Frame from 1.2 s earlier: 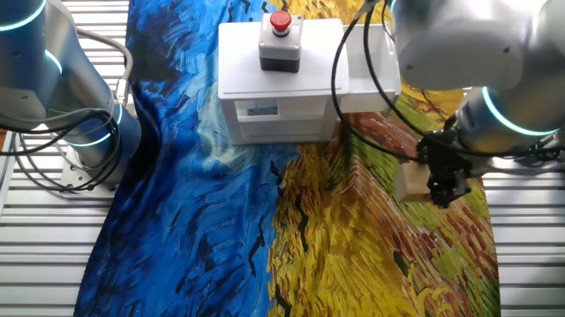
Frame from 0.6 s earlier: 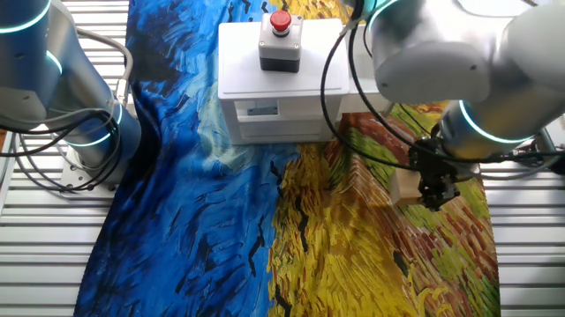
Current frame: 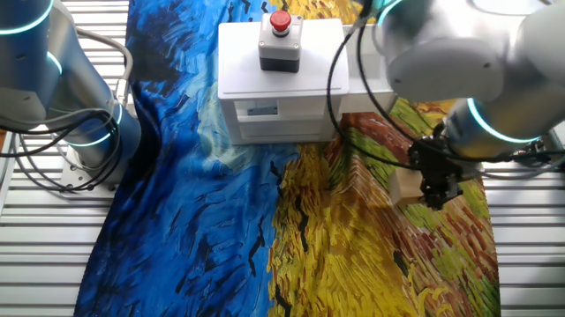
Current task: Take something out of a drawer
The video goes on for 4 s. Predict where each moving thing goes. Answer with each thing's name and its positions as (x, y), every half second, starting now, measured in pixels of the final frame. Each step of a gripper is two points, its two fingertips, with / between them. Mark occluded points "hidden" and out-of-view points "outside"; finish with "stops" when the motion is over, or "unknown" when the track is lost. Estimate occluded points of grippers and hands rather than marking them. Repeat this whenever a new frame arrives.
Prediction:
wooden block: (408, 187) (406, 189) (402, 193) (400, 196) stops
gripper: (412, 172)/(422, 199) (409, 176)/(419, 203) (408, 181)/(417, 208) (402, 183)/(411, 210) (400, 184)/(409, 210) (400, 181)/(411, 212) (403, 176)/(415, 206) (402, 163)/(414, 190) (408, 174)/(411, 181)

